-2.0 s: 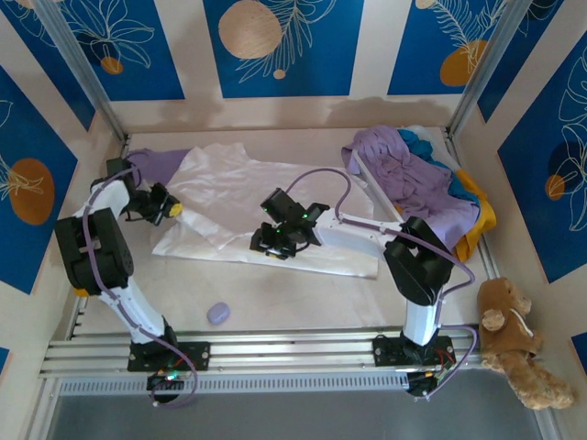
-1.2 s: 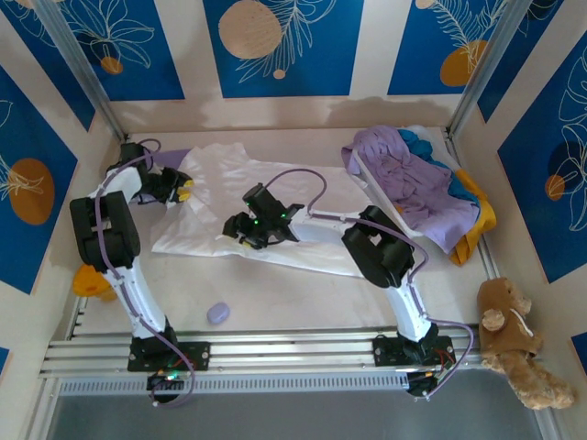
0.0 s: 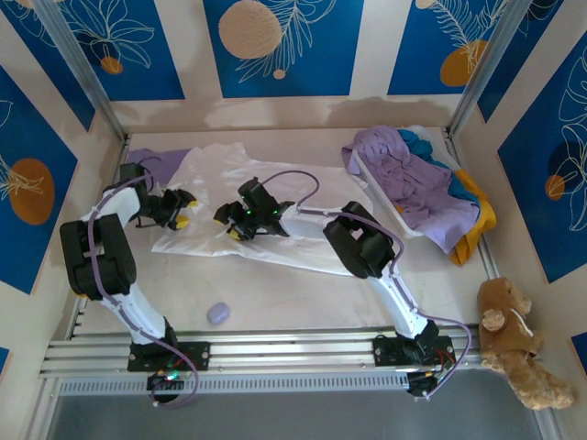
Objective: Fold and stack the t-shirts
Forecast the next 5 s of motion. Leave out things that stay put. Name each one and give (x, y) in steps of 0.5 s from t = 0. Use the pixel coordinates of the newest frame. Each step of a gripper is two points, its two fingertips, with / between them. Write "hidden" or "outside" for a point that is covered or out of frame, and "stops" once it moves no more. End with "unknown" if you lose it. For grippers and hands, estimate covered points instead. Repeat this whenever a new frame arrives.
robot's left gripper: (190, 219)/(198, 205) (193, 229)/(200, 215) (202, 227)/(209, 214) (210, 229)/(216, 218) (210, 233)/(215, 225) (211, 232)/(215, 224) (211, 232)/(214, 227) (213, 226)/(213, 226) (222, 209)/(223, 209) (230, 197)/(235, 192) (225, 194)/(234, 185)
robot's right gripper: (217, 220)/(229, 230) (220, 211)/(228, 223) (232, 202)/(238, 214) (240, 196)/(247, 208) (244, 198)/(251, 209) (250, 194)/(257, 206) (253, 196)/(259, 208) (255, 197)/(262, 208) (259, 199)/(266, 211) (264, 199)/(271, 211) (269, 200)/(275, 212)

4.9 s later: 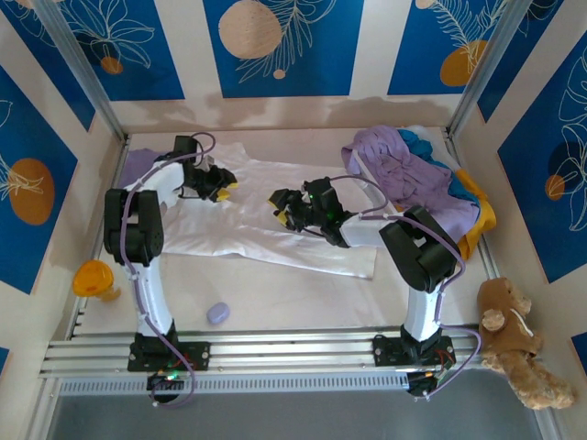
white t-shirt: (259, 211) (259, 211) (259, 211) (259, 211) (259, 211) (259, 217) (259, 227) stops
robot's left gripper: (231, 194)/(238, 186) (212, 201)/(223, 192) (204, 190)/(217, 182) (203, 197)/(216, 189) (204, 240)/(217, 231) (201, 250)/(215, 242) (195, 269)/(210, 259) (172, 225)/(182, 219) (176, 230)/(184, 225) (177, 223)/(177, 223) (164, 224)/(174, 218)
robot's right gripper: (269, 200)/(275, 212) (270, 201)/(277, 213) (278, 199)/(285, 212) (290, 205)/(303, 215) (309, 250)/(325, 257) (316, 267)/(331, 274) (331, 281)/(347, 289) (358, 261)/(374, 270) (367, 261)/(383, 270) (370, 260)/(386, 269) (365, 258)/(380, 266)

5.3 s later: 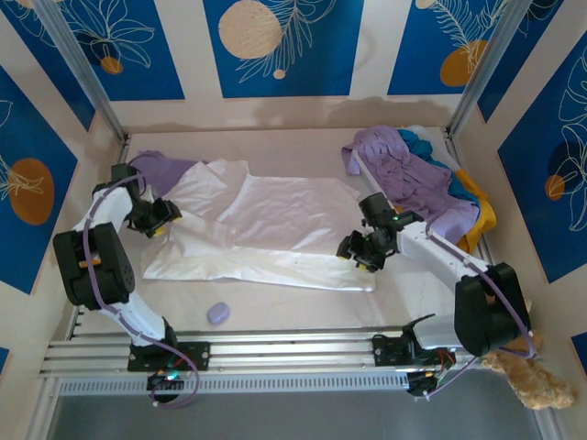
robot's left gripper: (166, 229)/(179, 220) (181, 262)/(198, 250) (177, 270)/(196, 256) (174, 240)/(193, 226) (184, 227)/(201, 216) (183, 223)/(193, 218) (187, 221)/(188, 221) (191, 214)/(191, 214) (183, 197)/(192, 193) (213, 160)/(224, 159) (213, 157)/(226, 158)
robot's right gripper: (342, 257)/(357, 265) (322, 266)/(337, 274) (331, 279)/(345, 288) (327, 264)/(342, 273) (302, 249)/(317, 256) (292, 245)/(307, 251) (293, 245)/(308, 251) (296, 246)/(310, 252) (305, 237)/(320, 243) (314, 224)/(330, 229) (323, 223)/(338, 228)

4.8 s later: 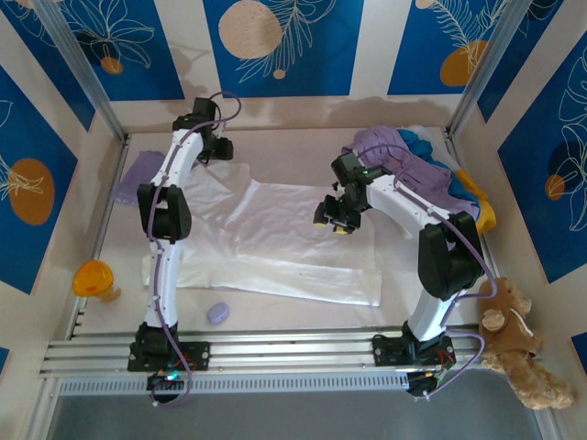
robot's left gripper: (215, 156)/(228, 156) (211, 162)/(223, 163) (215, 163)/(216, 163) (217, 164)/(218, 164) (215, 154)/(216, 154) (216, 156)/(217, 156) (216, 154)/(216, 154) (215, 158)/(216, 158) (215, 159)/(215, 159) (214, 160)/(214, 160) (202, 154)/(202, 154)
robot's right gripper: (320, 224)/(335, 229) (330, 209)/(345, 214) (336, 205)/(351, 210) (340, 195)/(354, 199) (354, 195)/(359, 195) (354, 193)/(360, 191) (355, 191)/(361, 189) (352, 194)/(358, 191) (349, 200)/(356, 196) (349, 201)/(349, 200) (355, 192)/(355, 192)

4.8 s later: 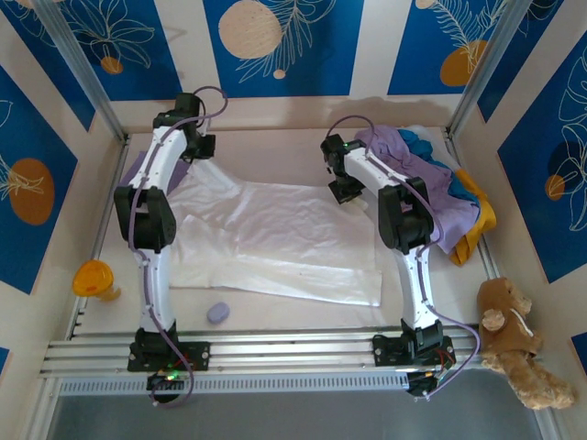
white t-shirt: (260, 236) (260, 238) (260, 242) (260, 250) (260, 251) stops
robot's left gripper: (205, 155)/(206, 155) (197, 159)/(197, 159) (189, 181)/(189, 181) (189, 201)/(189, 201) (190, 206)/(190, 206) (190, 206)/(190, 206) (190, 206)/(190, 206) (189, 205)/(189, 205) (184, 201)/(185, 201) (185, 217)/(186, 216) (178, 224)/(188, 222)
robot's right gripper: (352, 197)/(353, 197) (356, 201)/(356, 200) (352, 223)/(353, 223) (358, 248)/(369, 246) (355, 252)/(364, 253) (357, 255)/(365, 256) (357, 254)/(362, 255) (365, 250)/(365, 250) (379, 255)/(379, 255) (380, 261)/(382, 261) (371, 253)/(383, 255)

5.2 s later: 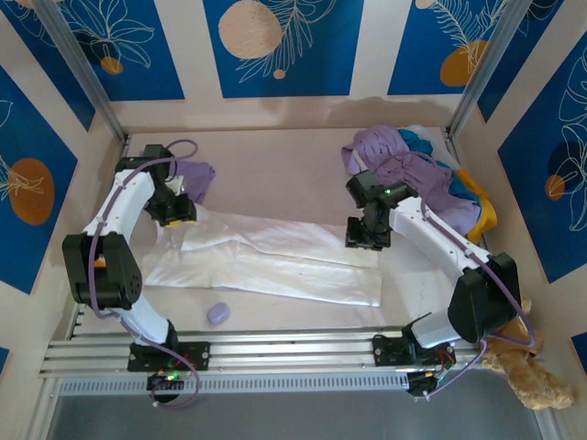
robot's left gripper: (179, 224)/(191, 222) (203, 224)/(216, 221) (221, 223)/(233, 222) (215, 223)/(226, 223) (215, 220)/(222, 220) (217, 227)/(218, 227) (212, 234)/(213, 234) (214, 267)/(224, 264) (211, 252)/(213, 251) (203, 254)/(204, 254) (175, 255)/(180, 255)
robot's right gripper: (353, 245)/(366, 247) (318, 239)/(330, 241) (316, 240)/(327, 241) (321, 242)/(332, 243) (322, 242)/(333, 243) (322, 243)/(333, 244) (317, 245)/(328, 246) (305, 252)/(316, 252) (274, 249)/(284, 249) (267, 249)/(277, 249) (266, 247)/(276, 248)

